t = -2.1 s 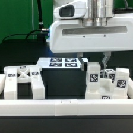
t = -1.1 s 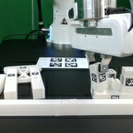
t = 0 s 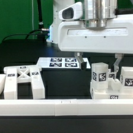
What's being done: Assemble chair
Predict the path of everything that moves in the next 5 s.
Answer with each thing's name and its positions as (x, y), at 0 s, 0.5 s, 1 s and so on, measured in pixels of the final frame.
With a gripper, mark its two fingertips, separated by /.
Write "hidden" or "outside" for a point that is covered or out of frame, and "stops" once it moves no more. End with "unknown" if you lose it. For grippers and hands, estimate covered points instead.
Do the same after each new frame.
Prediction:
white chair leg: (100, 77) (100, 77) (99, 77) (99, 78) (100, 78) (102, 78) (102, 79) (102, 79) (102, 79) (102, 79) (100, 80)
gripper: (86, 70)/(112, 71) (83, 71)/(110, 70) (90, 70)/(108, 68) (93, 69)/(105, 69) (95, 69)/(105, 70) (99, 69)/(106, 71) (96, 67)/(112, 72) (91, 69)/(116, 71) (87, 71)/(114, 70) (91, 71)/(107, 70) (92, 72)/(103, 71)

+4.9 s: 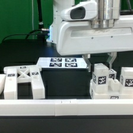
white chair leg: (101, 80) (100, 81) (98, 81) (99, 81) (100, 81) (100, 82) (101, 82) (102, 82) stops
white chair seat with attached leg: (112, 89) (114, 91) (113, 91) (113, 91) stops
gripper: (93, 71)/(104, 70) (95, 73)/(107, 73) (96, 71)/(105, 73) (89, 71)/(112, 74) (85, 73)/(112, 73) (89, 76)/(115, 74) (95, 76)/(106, 75) (95, 76)/(107, 75) (98, 75)/(109, 76) (98, 74)/(107, 76) (93, 73)/(113, 77)

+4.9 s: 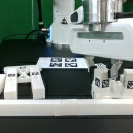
gripper: (95, 74)/(110, 77) (90, 74)/(116, 76) (88, 75)/(116, 75) (87, 76)/(113, 75) (94, 75)/(106, 75) (95, 75)/(107, 75) (98, 74)/(107, 76) (99, 73)/(109, 77) (94, 72)/(115, 77) (92, 74)/(119, 76) (90, 76)/(117, 76)

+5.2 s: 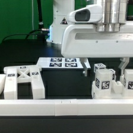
white chair leg: (103, 84) (103, 84) (103, 83) (102, 83) (102, 83) (102, 84) (102, 84) (102, 84) (101, 83) (98, 82) (96, 81)
white chair seat with attached leg: (115, 92) (115, 92) (115, 91) (115, 90) (115, 91) (114, 91) (114, 91) (114, 91) (113, 91) (111, 91) (109, 90)
gripper: (90, 76)/(116, 75) (97, 76)/(109, 76) (99, 75)/(110, 76) (102, 74)/(110, 76) (99, 72)/(112, 77) (91, 73)/(116, 77) (89, 74)/(117, 76) (92, 74)/(114, 75) (97, 74)/(109, 75) (91, 72)/(103, 74) (85, 68)/(111, 72)

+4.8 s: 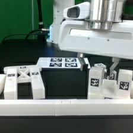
white chair leg: (96, 81) (96, 81) (96, 81) (96, 81) (96, 81) (96, 81) (96, 81) (98, 81) (92, 65) (92, 69) (74, 70)
white chair seat with attached leg: (109, 90) (109, 90) (109, 90) (109, 90) (109, 90) (109, 90) (108, 89) (108, 88) (101, 74) (101, 74) (87, 69)
gripper: (87, 72)/(107, 75) (84, 58)/(111, 61) (84, 59)/(110, 61) (81, 74)/(105, 77) (79, 77)/(104, 80) (79, 88)/(102, 92) (82, 89)/(99, 92) (85, 89)/(96, 90) (77, 72)/(89, 73) (76, 69)/(87, 71) (65, 60)/(76, 63)

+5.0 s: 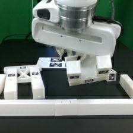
white chair leg: (74, 70) (63, 79) (62, 85) (64, 89) stops
white chair seat with attached leg: (87, 69) (78, 71) (77, 75) (80, 76) stops
gripper: (65, 60)/(76, 63) (59, 61)/(69, 65) (60, 65)/(70, 69) (57, 64)/(78, 72) (56, 63)/(78, 72) (59, 69)/(82, 78) (57, 68)/(83, 74) (52, 73)/(79, 76) (36, 72)/(63, 73) (22, 68)/(49, 66) (21, 70)/(47, 68)

